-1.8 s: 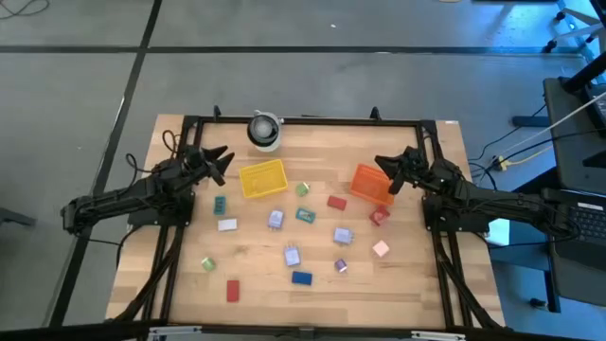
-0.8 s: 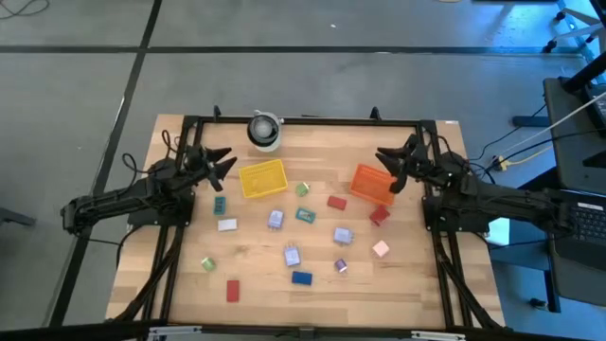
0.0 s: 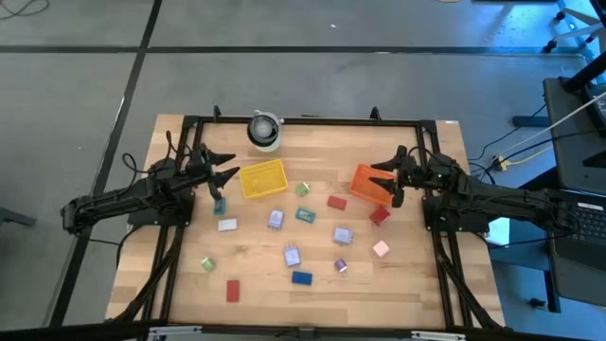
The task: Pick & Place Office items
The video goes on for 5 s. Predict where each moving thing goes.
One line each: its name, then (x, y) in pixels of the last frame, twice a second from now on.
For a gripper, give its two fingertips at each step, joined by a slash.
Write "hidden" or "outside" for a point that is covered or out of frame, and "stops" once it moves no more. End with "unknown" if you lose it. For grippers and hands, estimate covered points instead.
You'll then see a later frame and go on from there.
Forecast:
robot's right gripper: (369, 178)/(371, 167) (376, 161)/(381, 152) (371, 184)/(376, 174) (376, 235)/(374, 223) (384, 245)/(383, 228) (386, 254)/(388, 237) (375, 254)/(382, 239) (374, 256)/(386, 245) stops

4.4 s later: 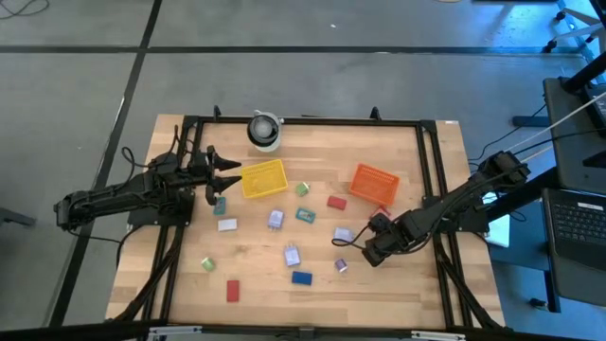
pink cube: hidden hidden hidden hidden hidden (365, 208) (373, 194) (386, 175) (388, 171) (379, 174) (370, 177)
robot's right gripper: (375, 252)/(389, 241) (374, 254)/(388, 243) (375, 254)/(386, 244) (375, 253)/(385, 244) (372, 253)/(381, 244) (362, 230)/(371, 222) (365, 196)/(375, 187) (379, 177)/(389, 168) (384, 173)/(394, 166) (373, 177)/(382, 172) (363, 180)/(373, 174)

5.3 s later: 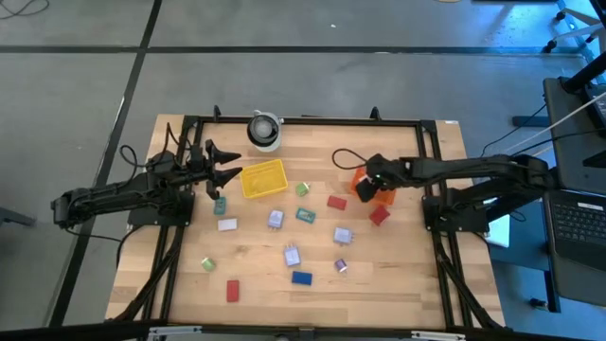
robot's right gripper: (361, 186)/(371, 179) (360, 190)/(370, 183) (357, 191)/(367, 183) (356, 186)/(366, 176) (356, 187)/(368, 176) (358, 176)/(369, 166) (354, 195)/(363, 183) (348, 225)/(355, 211) (347, 244)/(354, 228) (342, 241)/(349, 226) (341, 245)/(348, 229)

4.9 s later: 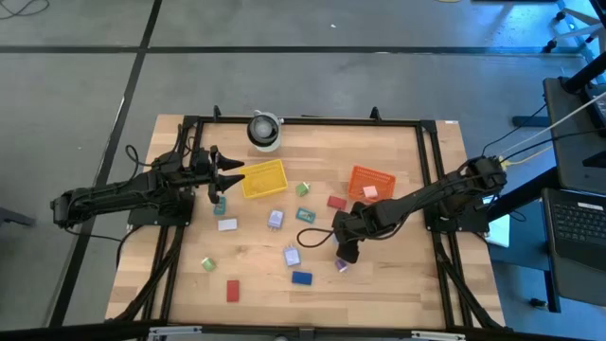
lavender charger plug: (343, 235) hidden hidden hidden (347, 201) (366, 182) (368, 180) (370, 178) (367, 180) (365, 181) hidden
robot's right gripper: (341, 245)/(348, 229) (341, 246)/(348, 230) (343, 243)/(347, 231) (342, 240)/(346, 229) (346, 206)/(353, 195) (368, 191)/(376, 181) (369, 191)/(375, 184) (366, 183)/(373, 177) (364, 186)/(372, 181) (365, 188)/(373, 182) (359, 189)/(368, 182)

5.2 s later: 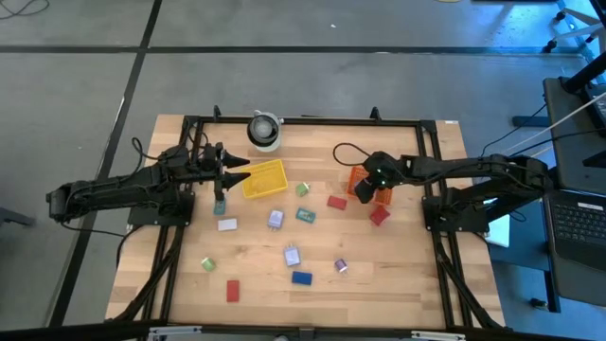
robot's left gripper: (250, 163)/(251, 174) (250, 163)/(251, 174) (255, 167)/(255, 179) (275, 177)/(275, 193) (289, 185)/(290, 200) (297, 205)/(294, 219) (302, 209)/(298, 222) (305, 209)/(300, 222) stops
robot's right gripper: (356, 188)/(364, 181) (358, 184)/(367, 176) (358, 173)/(367, 165) (358, 169)/(363, 158) (361, 189)/(363, 171) (360, 196)/(363, 181) (360, 200)/(362, 186) (361, 206)/(362, 192) stops

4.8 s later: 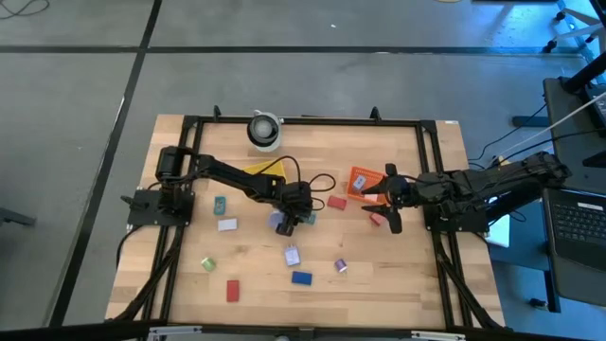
teal eraser: (306, 217) (299, 197) (292, 177) (276, 171) (265, 176) (265, 179) stops
robot's left gripper: (305, 213)/(303, 221) (313, 206)/(311, 215) (302, 168)/(302, 177) (270, 170)/(273, 177) (261, 175)/(265, 181) (260, 180)/(265, 186) (261, 178)/(266, 187) (268, 170)/(273, 180) (263, 157)/(265, 168) (268, 205)/(263, 219) (283, 235)/(277, 251)
robot's right gripper: (362, 208)/(362, 194) (362, 208)/(362, 194) (363, 212)/(362, 198) (363, 212)/(362, 198) (362, 212)/(361, 197) (362, 211)/(361, 197) (362, 212)/(361, 197) (362, 212)/(361, 197) (368, 203)/(367, 188) (396, 189)/(394, 174) (389, 192)/(388, 178)

